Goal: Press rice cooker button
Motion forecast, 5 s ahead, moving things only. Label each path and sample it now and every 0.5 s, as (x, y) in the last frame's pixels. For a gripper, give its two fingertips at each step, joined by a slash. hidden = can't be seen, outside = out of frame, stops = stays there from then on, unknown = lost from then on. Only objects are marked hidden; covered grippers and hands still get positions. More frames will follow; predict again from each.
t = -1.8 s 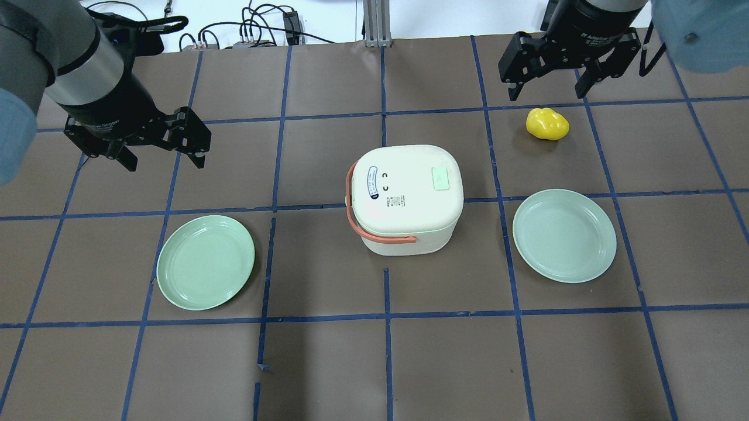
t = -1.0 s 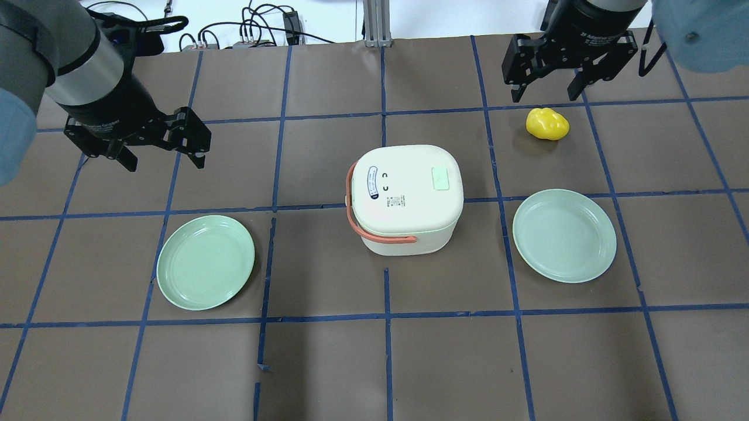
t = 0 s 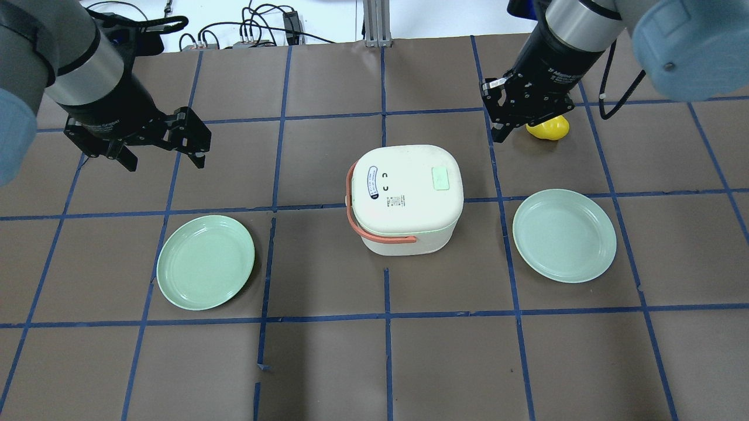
robot's right gripper: (490, 140)/(490, 140) (465, 150)/(465, 150) (451, 165)/(451, 165) (445, 175)/(445, 175) (443, 174)/(444, 174) stops

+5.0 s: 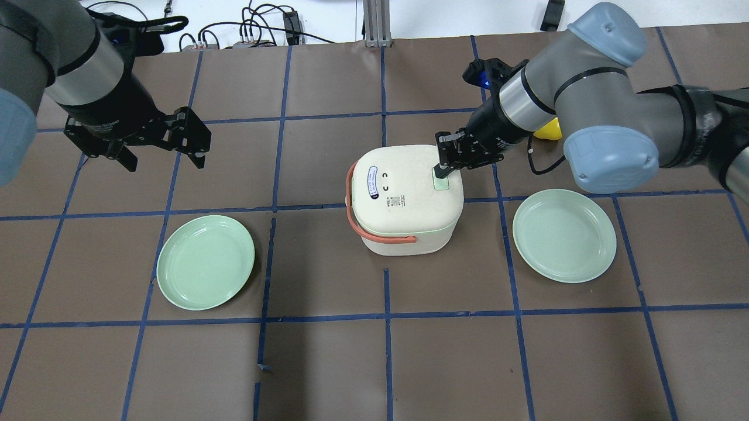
white rice cooker lid: (407, 188) (408, 188) (408, 188) (408, 186) (405, 176) (369, 165) (356, 163) stops
robot's right gripper: (439, 172)/(439, 172) (439, 172)/(439, 172) (439, 172)/(439, 172) (441, 165)/(442, 165) (454, 155)/(484, 155) (479, 123)/(534, 122) (501, 89)/(563, 90) (508, 62)/(572, 63) (520, 70)/(583, 72) (511, 76)/(573, 75) (511, 94)/(572, 93)

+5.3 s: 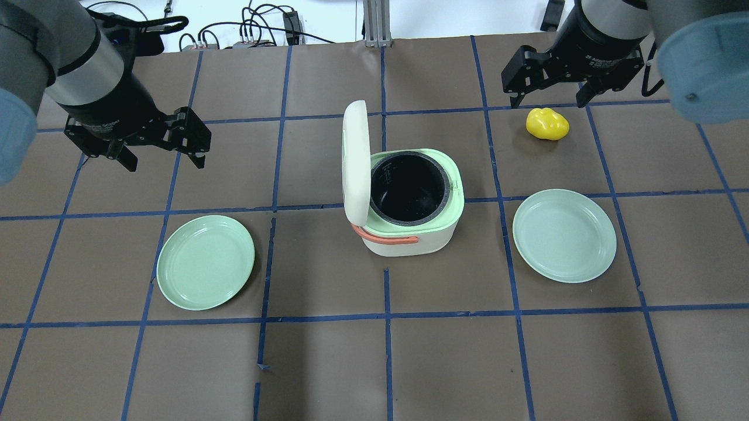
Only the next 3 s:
robot's right gripper: (515, 102)/(576, 101) (525, 114)/(587, 113) (527, 119)/(590, 119) stops

